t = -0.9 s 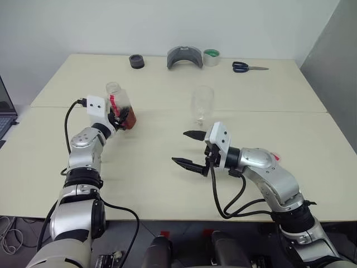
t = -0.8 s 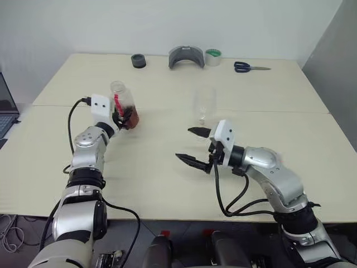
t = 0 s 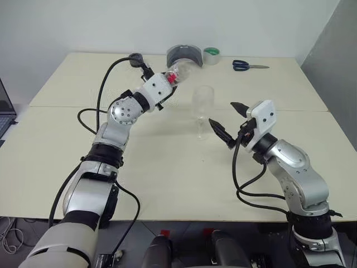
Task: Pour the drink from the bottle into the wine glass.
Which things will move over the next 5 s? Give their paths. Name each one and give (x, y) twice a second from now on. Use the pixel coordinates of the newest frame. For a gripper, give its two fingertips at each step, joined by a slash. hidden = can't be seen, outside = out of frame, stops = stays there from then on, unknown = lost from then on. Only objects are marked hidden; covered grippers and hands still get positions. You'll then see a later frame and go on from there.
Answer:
clear plastic drink bottle with red label: (172, 78) (178, 71) (180, 69) (179, 66) (179, 65) (178, 64) (178, 64) (178, 63) (178, 61) (180, 60) (168, 66)
left gripper: (165, 73)/(178, 85) (178, 64)/(180, 82) (181, 61)/(179, 79) (181, 57)/(179, 76) (180, 56)/(178, 75) (180, 55)/(178, 74) (180, 54)/(178, 73) (180, 52)/(178, 72) (180, 50)/(178, 71) (182, 49)/(180, 70) (165, 59)/(171, 74)
right gripper: (209, 118)/(230, 103) (206, 119)/(228, 103) (206, 119)/(228, 103) (205, 120)/(227, 105) (204, 121)/(226, 107) (202, 122)/(224, 109) (197, 125)/(219, 113) (194, 126)/(216, 114) (193, 127)/(215, 114) (193, 127)/(215, 114) (191, 130)/(212, 114)

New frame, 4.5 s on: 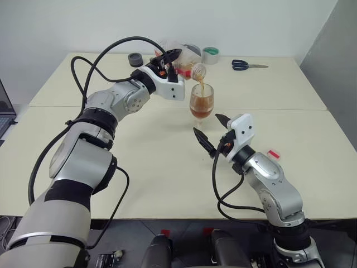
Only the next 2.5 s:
clear plastic drink bottle with red label: (180, 60) (168, 66) (157, 72) (136, 98) (119, 109) (120, 109)
left gripper: (182, 49)/(180, 70) (165, 59)/(171, 74) (148, 69)/(162, 78) (123, 97)/(143, 99) (107, 109)/(128, 111) (104, 114)/(133, 116)
right gripper: (193, 127)/(215, 114) (191, 130)/(212, 114) (188, 132)/(208, 114) (182, 137)/(200, 117) (175, 143)/(192, 121) (173, 145)/(190, 123)

